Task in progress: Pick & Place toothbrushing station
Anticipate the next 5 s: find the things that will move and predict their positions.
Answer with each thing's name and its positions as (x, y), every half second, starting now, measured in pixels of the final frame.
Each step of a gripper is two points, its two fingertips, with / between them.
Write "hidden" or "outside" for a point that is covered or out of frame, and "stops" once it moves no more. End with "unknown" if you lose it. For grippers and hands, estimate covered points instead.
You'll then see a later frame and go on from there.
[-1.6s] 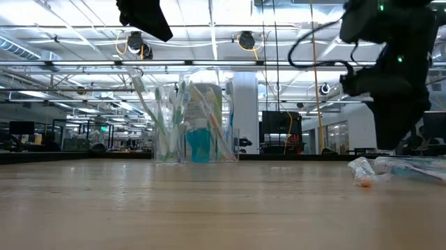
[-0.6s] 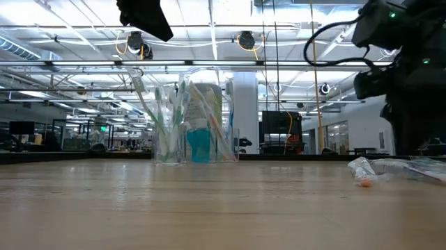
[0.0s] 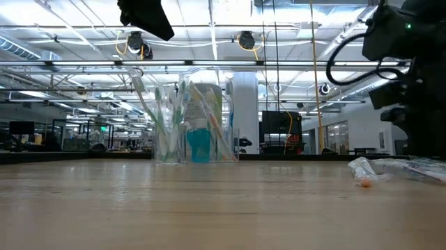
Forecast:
small blue mouthwash bottle: (414, 168) (408, 168) (401, 167) (401, 167) (391, 166) (383, 166) (340, 138) (297, 96) (268, 58) (274, 76) (271, 75)
wrapped white and purple toothbrush: (418, 171) (406, 176) (396, 181) (396, 181) (392, 181) (389, 181) (384, 180) stops
wrapped orange-tipped white toothbrush: (364, 172) (343, 171) (325, 171) (325, 171) (321, 171) (314, 171) (307, 171) stops
robot's left gripper: (170, 40)/(173, 37) (170, 39)/(174, 36) (170, 39)/(174, 36) (170, 39)/(174, 36) (169, 40)/(173, 37) (168, 41)/(171, 38) (170, 40)/(173, 37) (194, 4)/outside (228, 43)/(231, 29) (259, 63)/(269, 48) (257, 60)/(267, 47)
robot's right gripper: outside/(431, 160) (443, 170)/(420, 167) (387, 151)/(393, 158) (368, 146)/(385, 159) (358, 172)/(377, 182) (354, 172)/(362, 178) (319, 138)/(324, 144) (272, 64)/(270, 66) (263, 41)/(263, 41) (267, 59)/(267, 57) (263, 60)/(264, 57)

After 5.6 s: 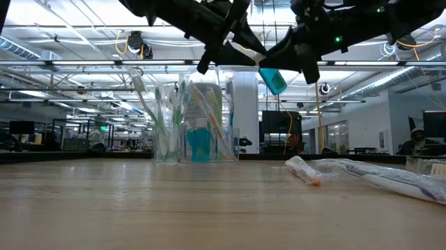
small blue mouthwash bottle: (270, 75) (273, 77) (275, 76) (275, 63) (266, 58) (254, 62) (241, 67) (227, 79) (213, 91) (202, 100) (203, 99)
robot's left gripper: (252, 64)/(262, 54) (247, 68)/(257, 59) (254, 64)/(262, 56) (249, 60)/(257, 54) (265, 58)/(273, 49) (269, 55)/(272, 51) (234, 63)/(237, 60) (199, 87)/(203, 86) (199, 96)/(204, 97) (200, 101)/(205, 101) (197, 105)/(202, 104)
robot's right gripper: (262, 61)/(263, 57) (264, 64)/(265, 60) (265, 67)/(266, 63) (271, 47)/(273, 46) (264, 38)/(265, 39) (265, 40)/(266, 42) (278, 47)/(281, 46) stops

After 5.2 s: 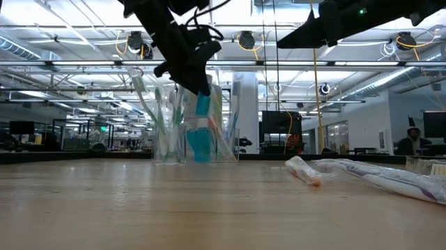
small blue mouthwash bottle: (203, 98) (193, 119) (191, 124) (190, 141) stops
wrapped white and purple toothbrush: (381, 179) (381, 179) (381, 179) (381, 179) (381, 179) (381, 179) (381, 179) (381, 179) (381, 179) (378, 180) (363, 171)
wrapped orange-tipped white toothbrush: (305, 171) (305, 171) (305, 171) (305, 171) (305, 171) (305, 171) (305, 171) (305, 171) (304, 171) (300, 171) (289, 171)
robot's left gripper: (203, 95)/(208, 95) (195, 110)/(199, 110) (190, 115)/(197, 115) (189, 107)/(198, 107) (195, 94)/(200, 94) (206, 83)/(210, 83) (205, 82)/(210, 81) (212, 30)/(215, 25) (192, 38)/(195, 34) stops
robot's right gripper: (279, 44)/(282, 45) (279, 45)/(282, 46) (279, 45)/(282, 46) (279, 46)/(282, 47) (280, 47)/(282, 48) (279, 46)/(282, 47) (279, 39)/(278, 42) (280, 46)/(275, 54) (312, 116)/(315, 128) (321, 169)/(330, 180) (312, 169)/(313, 170)

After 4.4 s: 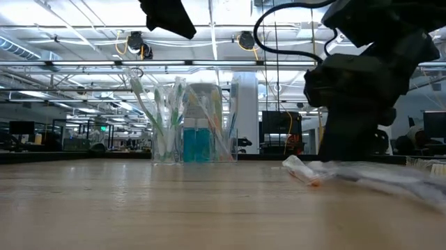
wrapped white and purple toothbrush: (380, 180) (371, 181) (331, 128) (239, 56) (229, 86) (232, 117) stops
wrapped orange-tipped white toothbrush: (302, 171) (290, 172) (283, 171) (283, 171) (283, 171) (283, 171) (283, 171) (283, 171) (283, 171) (283, 171) (261, 144)
robot's left gripper: (193, 38)/(195, 34) (192, 38)/(194, 34) (192, 38)/(194, 34) (192, 38)/(194, 36) (192, 39)/(194, 37) (191, 40)/(193, 38) (191, 40)/(193, 38) (194, 39)/(197, 34) (233, 70)/(240, 56) (267, 142)/(283, 135) (260, 171)/(274, 169)
robot's right gripper: (325, 164)/(333, 175) (315, 172)/(316, 175) (285, 100)/(285, 100) (251, 26)/(251, 26) (235, 65)/(235, 65) (235, 99)/(235, 99) (239, 105)/(241, 104) (271, 104)/(276, 105) (329, 125)/(328, 130) (368, 162)/(366, 163) (362, 159)/(359, 161)

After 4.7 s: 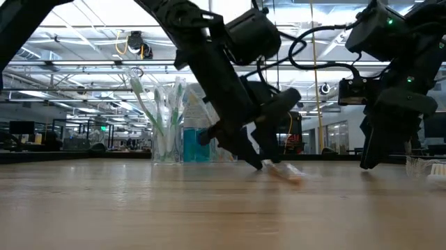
wrapped orange-tipped white toothbrush: (283, 172) (246, 126) (208, 80) (175, 50) (165, 84) (171, 112) (175, 118) (178, 123) (179, 123) (184, 121) (185, 118)
robot's left gripper: (261, 163)/(277, 159) (260, 166)/(266, 165) (212, 64)/(212, 64) (186, 26)/(187, 26) (170, 58)/(171, 58) (176, 85)/(177, 85) (183, 98)/(183, 98) (186, 108)/(189, 109) (188, 110)/(191, 111) (189, 115)/(196, 117) (193, 88)/(201, 91)
robot's right gripper: (368, 163)/(365, 164) (361, 159)/(358, 161) (354, 155)/(352, 158) (346, 148)/(343, 152) (337, 141)/(334, 146) (333, 138)/(330, 143) stops

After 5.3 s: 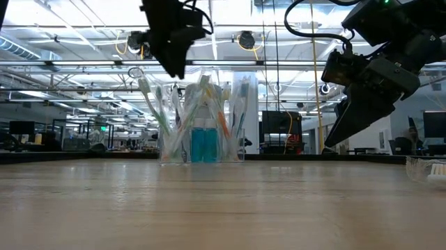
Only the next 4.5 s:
wrapped orange toothbrush with cream bristles: (431, 173) (431, 173) (431, 173) (431, 173) (431, 173) (430, 173) (429, 173) (429, 174) (419, 157) (367, 130)
robot's left gripper: (176, 78)/(184, 79) (132, 49)/(139, 50) (121, 103)/(132, 105) (156, 108)/(166, 109) (162, 113)/(171, 113) (151, 83)/(159, 83) (151, 81)/(160, 81) (152, 82)/(161, 82) (152, 82)/(161, 82) (168, 68)/(176, 68)
robot's right gripper: (333, 137)/(328, 142) (333, 137)/(328, 142) (329, 133)/(324, 138) (329, 134)/(324, 138) (310, 110)/(305, 119) (358, 85)/(338, 100) outside outside outside (317, 87)/(317, 87)

